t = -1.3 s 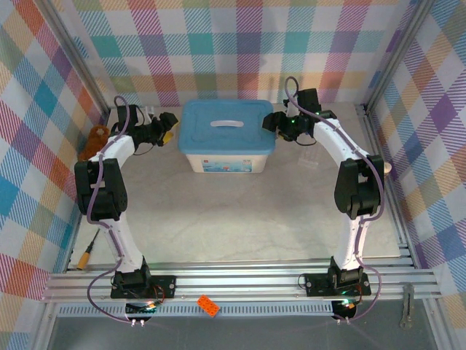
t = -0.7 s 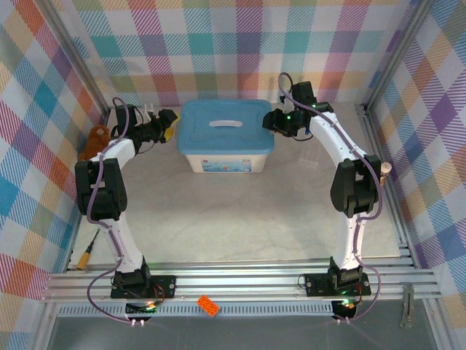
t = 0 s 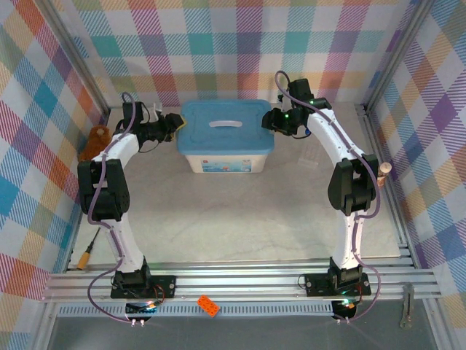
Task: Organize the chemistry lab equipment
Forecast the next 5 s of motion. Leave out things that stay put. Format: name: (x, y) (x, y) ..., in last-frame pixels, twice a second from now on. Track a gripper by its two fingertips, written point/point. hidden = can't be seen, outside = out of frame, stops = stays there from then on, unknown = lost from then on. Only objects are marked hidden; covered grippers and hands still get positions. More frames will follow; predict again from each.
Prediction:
robot's left gripper: (183, 129)/(187, 123) (184, 127)/(193, 124) (181, 132)/(193, 128) (181, 130)/(196, 125) (152, 128)/(176, 118) (151, 156)/(176, 151) (151, 177)/(176, 174) (149, 174)/(174, 173) stops
robot's right gripper: (263, 126)/(273, 130) (266, 126)/(277, 129) (264, 127)/(275, 129) (259, 129)/(275, 133) (274, 123)/(298, 127) (293, 176)/(319, 178) (301, 183)/(327, 184) (298, 179)/(323, 177) (300, 170)/(324, 166) (305, 169)/(327, 168) (305, 167)/(328, 166)

